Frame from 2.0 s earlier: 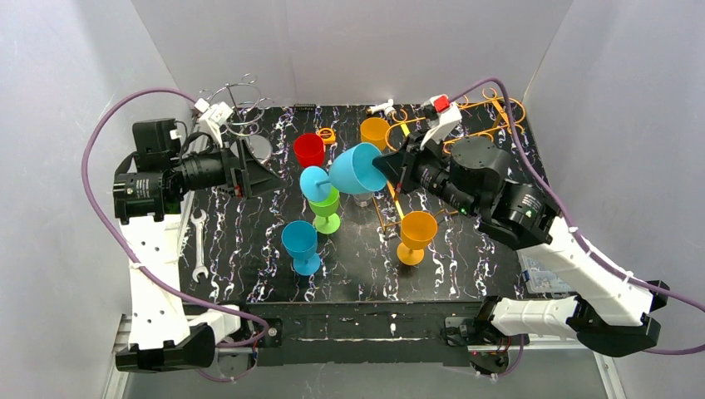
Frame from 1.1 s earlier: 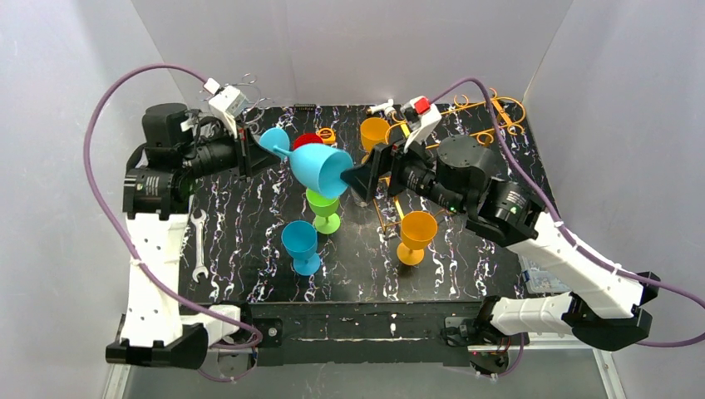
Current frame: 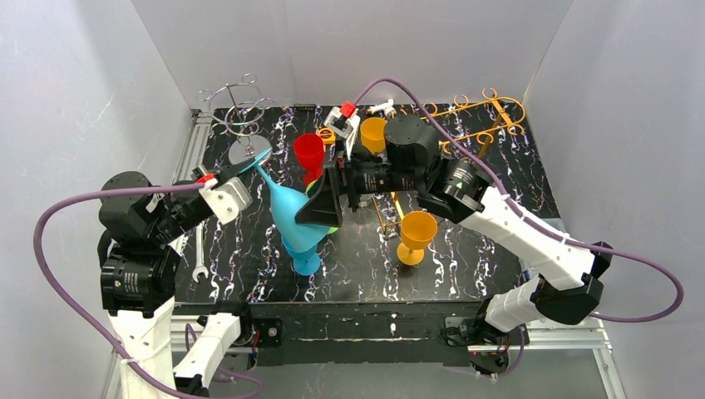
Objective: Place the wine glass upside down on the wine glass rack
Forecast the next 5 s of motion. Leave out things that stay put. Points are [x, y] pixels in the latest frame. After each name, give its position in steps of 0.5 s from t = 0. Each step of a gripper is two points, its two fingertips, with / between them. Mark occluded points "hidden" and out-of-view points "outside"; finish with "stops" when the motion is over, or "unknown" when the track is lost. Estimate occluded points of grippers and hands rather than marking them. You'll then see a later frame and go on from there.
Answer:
light blue wine glass: [287, 206] [286, 206] [308, 195] [434, 163] [519, 175] [492, 168] [494, 172] [481, 173] [465, 174] [449, 175] [435, 177]
robot's left gripper: [257, 160]/[257, 160] [257, 162]/[257, 162] [246, 139]/[271, 180] [272, 139]/[292, 181] [349, 143]/[354, 184] [410, 156]/[402, 187] [409, 150]/[406, 159] [399, 141]/[399, 142] [394, 135]/[389, 151] [373, 127]/[371, 159] [358, 137]/[360, 171]
robot's right gripper: [295, 218]/[308, 195] [280, 241]/[290, 220] [297, 234]/[310, 215] [407, 184]/[435, 171] [484, 189]/[521, 190] [473, 183]/[510, 184] [472, 186]/[509, 188] [461, 187]/[498, 187] [455, 199]/[489, 198] [432, 189]/[464, 187] [415, 191]/[444, 186]

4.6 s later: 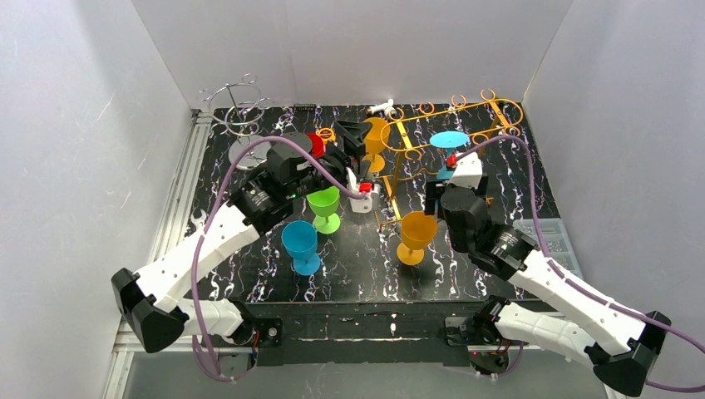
light blue wine glass: [445, 175] [431, 177] [420, 179] [421, 180] [416, 182] [412, 181] [410, 181] [408, 180] stops
robot's left gripper: [373, 127]/[371, 159] [358, 136]/[360, 171] [357, 138]/[358, 173] [357, 139]/[358, 174] [356, 140]/[357, 174] [355, 140]/[356, 174] [354, 140]/[355, 174] [353, 141]/[354, 175] [353, 141]/[354, 176] [348, 145]/[350, 181] [320, 156]/[332, 196]
robot's right gripper: [433, 189]/[464, 187] [415, 191]/[445, 187] [406, 194]/[434, 188] [407, 194]/[436, 188] [399, 198]/[426, 191] [397, 197]/[424, 189] [392, 191]/[420, 184] [393, 194]/[420, 188] [394, 197]/[427, 189] [419, 214]/[449, 209] [424, 230]/[439, 228]

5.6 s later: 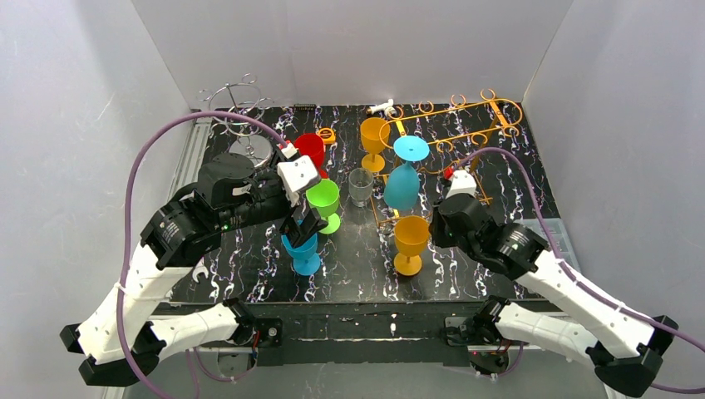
orange wine glass with yellow foot: [411, 244] [411, 250] [406, 256] [389, 208] [374, 169] [364, 168] [355, 173] [336, 195] [330, 204] [325, 208] [361, 203]
robot's left gripper: [310, 184]/[328, 223] [311, 186]/[328, 225] [311, 188]/[329, 226] [309, 182]/[330, 217] [316, 168]/[334, 176] [326, 164]/[326, 164] [316, 146]/[316, 146] [298, 155]/[298, 155] [299, 163]/[299, 163] [302, 165]/[302, 165] [295, 140]/[310, 185]
robot's right gripper: [430, 228]/[437, 227] [426, 233]/[433, 232] [425, 244]/[425, 244] [415, 185]/[415, 185] [400, 152]/[400, 152] [399, 143]/[399, 143] [377, 191]/[400, 173] [377, 232]/[387, 207] [337, 214]/[348, 191] [303, 250]/[314, 223] [328, 233]/[342, 213]

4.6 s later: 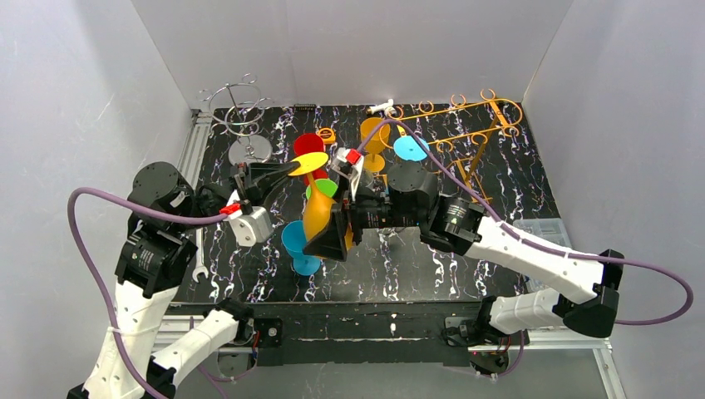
orange wine glass with yellow foot: [324, 208] [373, 201] [423, 193] [469, 180] [490, 164] [495, 162] [497, 159] stops
robot's left gripper: [301, 165]/[301, 165] [296, 142]/[309, 185] [291, 131]/[311, 179] [297, 133]/[315, 180] [303, 130]/[321, 175] [302, 132]/[320, 177] stops
robot's right gripper: [303, 249]/[313, 222] [324, 238]/[337, 217] [417, 205]/[445, 193] [454, 210]/[487, 206] [460, 183]/[492, 186] [469, 181]/[499, 186] [473, 176]/[500, 179] [473, 170]/[501, 170] stops

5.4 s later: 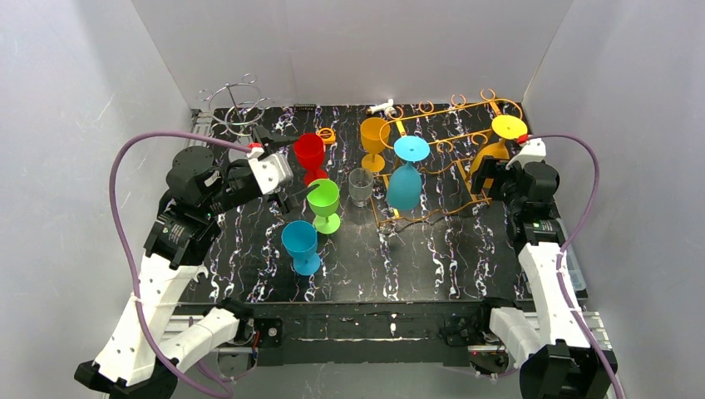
deeper blue wine glass: [301, 246] [301, 246] [301, 246] [301, 246] [301, 246] [301, 246] [301, 255] [287, 224] [273, 182] [268, 134] [265, 142]
robot's left gripper: [301, 140]/[319, 182] [288, 159]/[309, 194] [276, 179]/[300, 208] [268, 188]/[292, 211] [277, 210]/[295, 230] [283, 225]/[297, 242] [294, 237]/[294, 237] [271, 195]/[271, 195] [246, 155]/[246, 155] [242, 158]/[242, 158] [246, 167]/[246, 167]
robot's right gripper: [475, 172]/[509, 176] [477, 174]/[511, 180] [458, 200]/[484, 206] [448, 212]/[471, 218] [442, 223]/[466, 233] [398, 255]/[424, 253] [405, 245]/[431, 244] [378, 215]/[406, 214] [321, 181]/[340, 177] [285, 172]/[296, 164] [257, 165]/[271, 158]

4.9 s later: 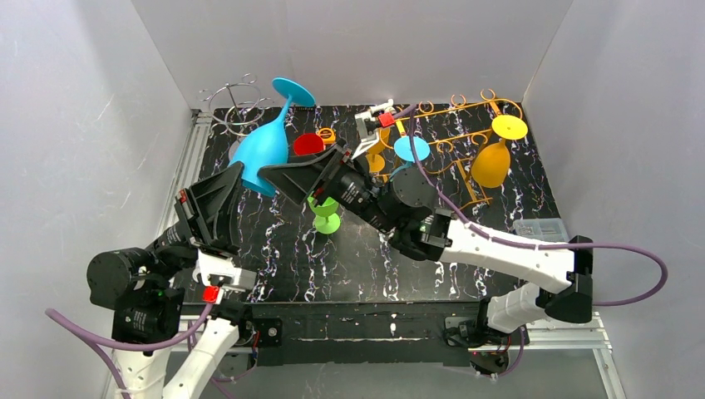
deeper blue wine glass: [267, 142] [256, 140] [252, 144] [297, 152] [436, 159] [466, 184] [477, 175] [482, 169] [472, 173] [458, 196] [448, 220]
robot's left gripper: [247, 165]/[247, 165] [244, 169]/[244, 169] [253, 186]/[253, 186] [251, 184]/[270, 194] [244, 159]/[268, 196] [256, 167]/[277, 207] [262, 165]/[281, 204] [264, 159]/[283, 197] [265, 161]/[284, 199] stops
robot's right gripper: [262, 168]/[277, 161] [244, 158]/[254, 155] [235, 165]/[241, 164] [248, 169]/[261, 164] [419, 172]/[445, 165] [447, 201]/[484, 196] [450, 206]/[486, 201] [469, 178]/[503, 180] [455, 185]/[487, 184] [447, 182]/[478, 180] [440, 188]/[474, 186]

